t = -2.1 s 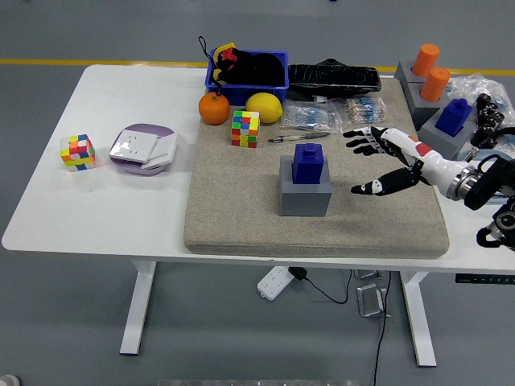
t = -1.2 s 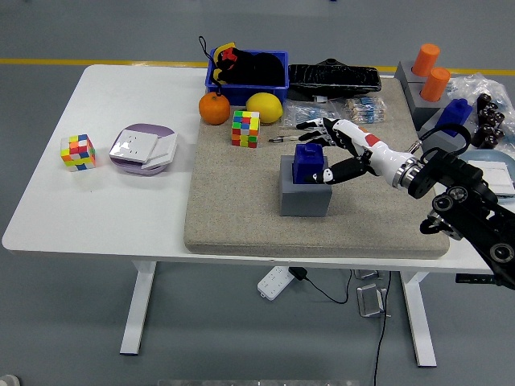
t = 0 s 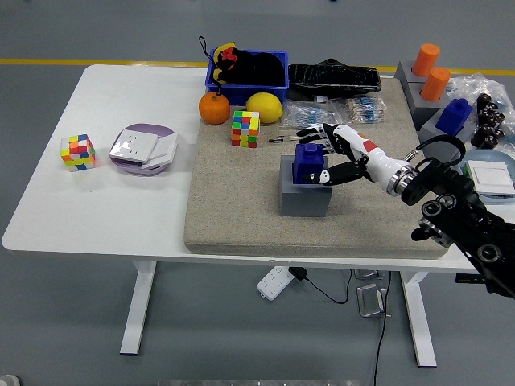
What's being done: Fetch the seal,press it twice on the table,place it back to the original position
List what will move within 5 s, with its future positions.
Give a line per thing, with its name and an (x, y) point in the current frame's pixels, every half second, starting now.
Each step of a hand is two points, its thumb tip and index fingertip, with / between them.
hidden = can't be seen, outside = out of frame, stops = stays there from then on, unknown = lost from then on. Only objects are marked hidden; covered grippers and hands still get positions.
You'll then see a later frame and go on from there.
blue block seal: (307, 166) (309, 166) (309, 162) (326, 138) (363, 153) (378, 181) (365, 174) (341, 148) (310, 155) (304, 158) (307, 160)
white and black robot hand: (302, 177)/(296, 134) (304, 175)/(298, 140) (304, 171)/(297, 137) (324, 148)/(314, 113) (359, 161)/(350, 129) (372, 186)/(367, 158) (360, 180)/(355, 150) (338, 157)/(331, 122) (307, 164)/(298, 130) (300, 166)/(292, 133) (303, 166)/(295, 134)

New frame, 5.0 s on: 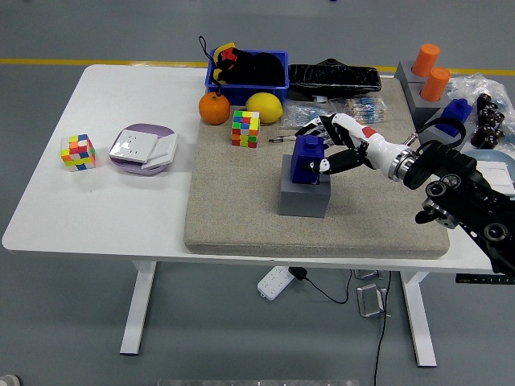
blue block seal: (307, 160) (309, 164) (309, 166) (301, 173) stops
white and black robot hand: (303, 166)/(295, 134) (305, 170)/(297, 140) (304, 172)/(296, 142) (297, 182)/(287, 150) (294, 187)/(281, 143) (318, 173)/(314, 125) (382, 160)/(392, 120) (450, 150)/(468, 122) (464, 150)/(479, 124) (458, 157)/(476, 130) (448, 164)/(465, 139)

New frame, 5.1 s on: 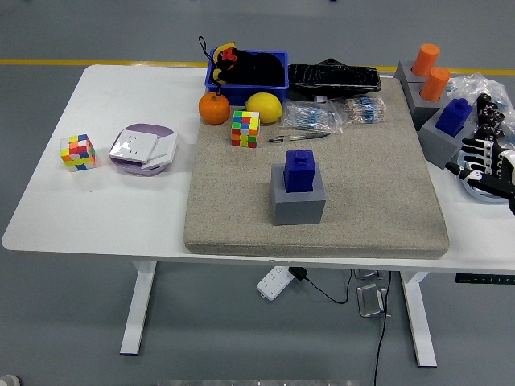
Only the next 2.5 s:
white and black robot hand: (446, 166)/(463, 141) (451, 160)/(467, 135) (451, 157)/(468, 132) (459, 149)/(475, 125) (461, 147)/(477, 124) (465, 145)/(480, 121)

